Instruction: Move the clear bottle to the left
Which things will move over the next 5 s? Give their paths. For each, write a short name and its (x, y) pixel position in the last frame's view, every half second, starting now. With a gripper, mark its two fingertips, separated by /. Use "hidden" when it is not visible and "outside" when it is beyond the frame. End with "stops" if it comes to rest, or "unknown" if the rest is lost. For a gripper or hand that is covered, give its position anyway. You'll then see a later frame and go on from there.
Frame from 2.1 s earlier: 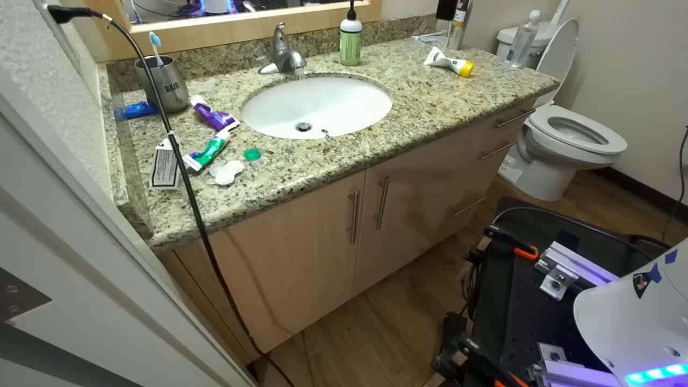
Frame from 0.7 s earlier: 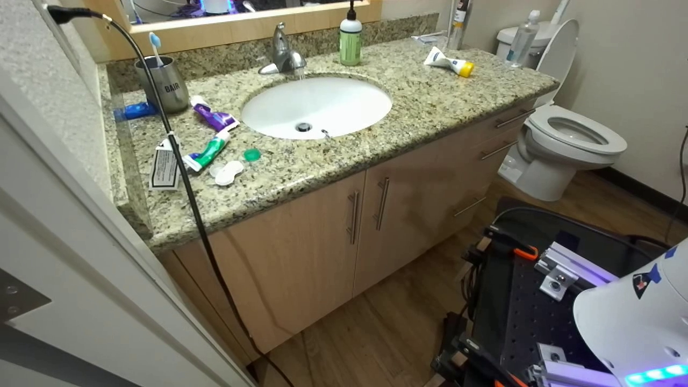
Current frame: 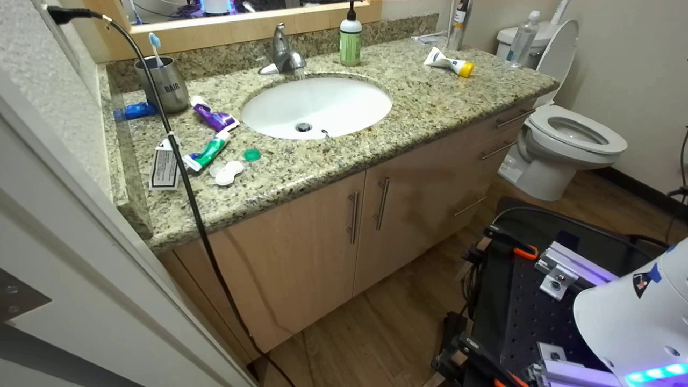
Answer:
gripper: outside outside outside outside outside outside outside (562, 6)/outside (558, 15)/(542, 4) (547, 4)/outside (544, 13)/(525, 4)

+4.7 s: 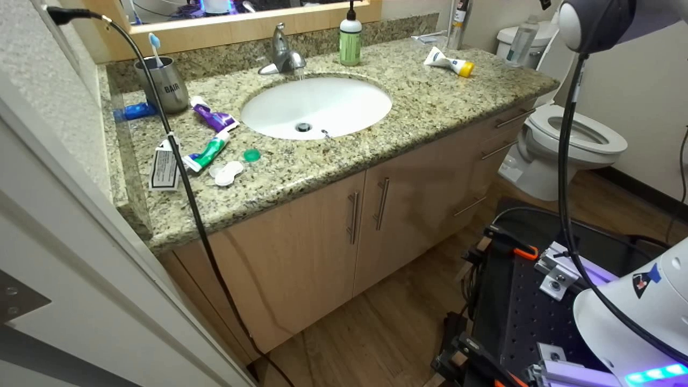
clear plastic bottle: (522, 41) (522, 41) (522, 41) (522, 40) (521, 39) (519, 38) (493, 5) hidden hidden hidden hidden
gripper: (547, 5)/outside (544, 19)/(525, 10) (543, 23)/(525, 14) (547, 33)/(530, 24) (544, 33)/(532, 27) (536, 32)/(525, 26) outside outside outside outside outside

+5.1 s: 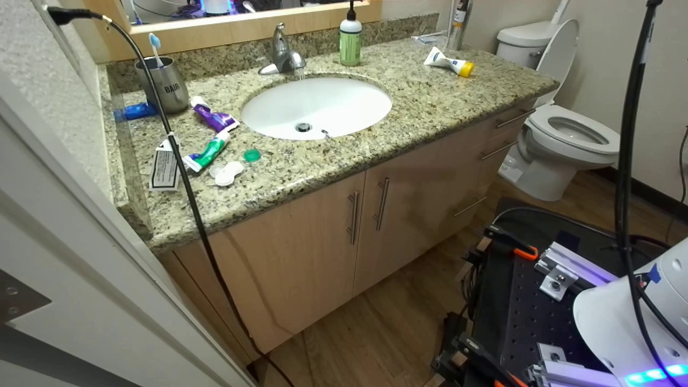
clear plastic bottle: hidden hidden hidden hidden hidden (397, 1) (414, 7) (425, 13) (427, 23) (440, 21) (443, 33)
gripper: outside outside outside outside outside outside outside/(418, 8) (412, 3)/(424, 12) (410, 19)/(430, 22) (433, 14)/(461, 11) (436, 21)/(464, 17)

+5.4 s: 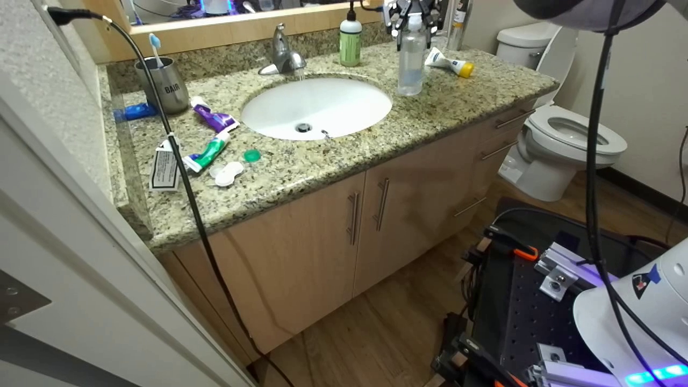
clear plastic bottle: (412, 57) (393, 62) (372, 42) (341, 59) (308, 60) (269, 60) (238, 67) (235, 73) (244, 76) (254, 85) (265, 93)
gripper: (402, 49)/(428, 47) (386, 55)/(412, 54) (362, 24)/(391, 24) (337, 44)/(369, 48) (296, 38)/(331, 54) (282, 28)/(317, 45) (216, 54)/(257, 64) (222, 63)/(262, 70) (224, 62)/(262, 68) (240, 76)/(274, 79) (244, 84)/(277, 86)

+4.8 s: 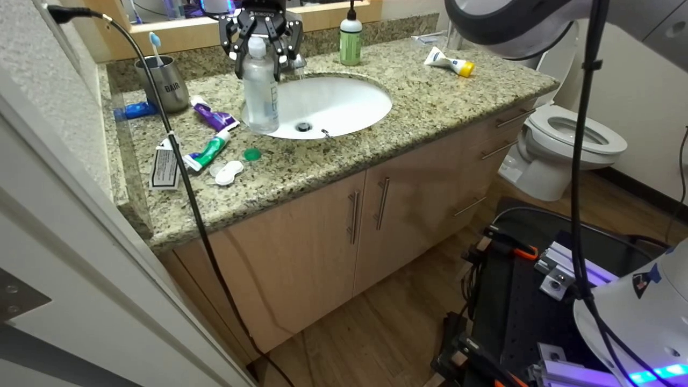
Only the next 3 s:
clear plastic bottle: (260, 88) (272, 101) (262, 105) (263, 105) (269, 106) (277, 110) (279, 112)
gripper: (242, 80)/(275, 82) (259, 96)/(290, 96) (241, 92)/(275, 97) (247, 95)/(280, 100) (254, 97)/(285, 100) (262, 103)/(292, 105) (254, 99)/(299, 101)

